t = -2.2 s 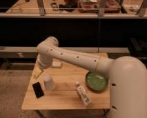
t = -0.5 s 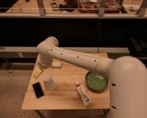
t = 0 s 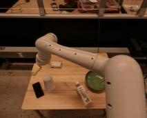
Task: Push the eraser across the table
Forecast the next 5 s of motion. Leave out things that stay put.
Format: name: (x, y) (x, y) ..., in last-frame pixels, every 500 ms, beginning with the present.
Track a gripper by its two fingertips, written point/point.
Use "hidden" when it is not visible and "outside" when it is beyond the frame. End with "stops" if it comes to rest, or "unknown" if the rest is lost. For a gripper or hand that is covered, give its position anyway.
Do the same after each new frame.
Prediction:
robot's right gripper: (47, 65)/(35, 75) (27, 66)/(21, 71) (23, 69)/(19, 73) (24, 75)/(22, 80) (18, 80)/(15, 86) (18, 82)/(15, 88) (20, 83)/(18, 89) (24, 88)/(23, 94) (27, 92)/(26, 97) (30, 91)/(28, 97) (33, 90)/(31, 95)

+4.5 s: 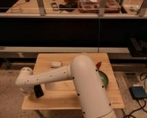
black eraser: (38, 90) (41, 89) (44, 88) (48, 87) (51, 86) (55, 85) (58, 84) (61, 82) (64, 81) (67, 79) (71, 78)
white plastic cup: (49, 83) (49, 83) (51, 82) (54, 80) (57, 79) (60, 77) (64, 76) (67, 74) (70, 73) (73, 72) (76, 70)
robot's right gripper: (30, 91)/(28, 97) (33, 90)/(31, 95) (38, 88)/(35, 93) (42, 86)/(39, 91) (45, 86)/(42, 90) (49, 85)/(46, 89) (53, 84)/(50, 88) (56, 82)/(52, 86) (60, 81)/(56, 84) (64, 79)/(60, 82) (67, 78)/(63, 81)

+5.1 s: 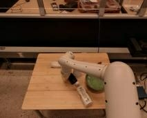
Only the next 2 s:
black eraser: (71, 78) (75, 77) (78, 76) stops
white plastic cup: (76, 70) (80, 69) (83, 67) stops
robot's right gripper: (67, 77)/(64, 81) (71, 77)/(68, 80) (73, 74)/(70, 77) (69, 71)/(65, 74) (69, 71)/(65, 73)

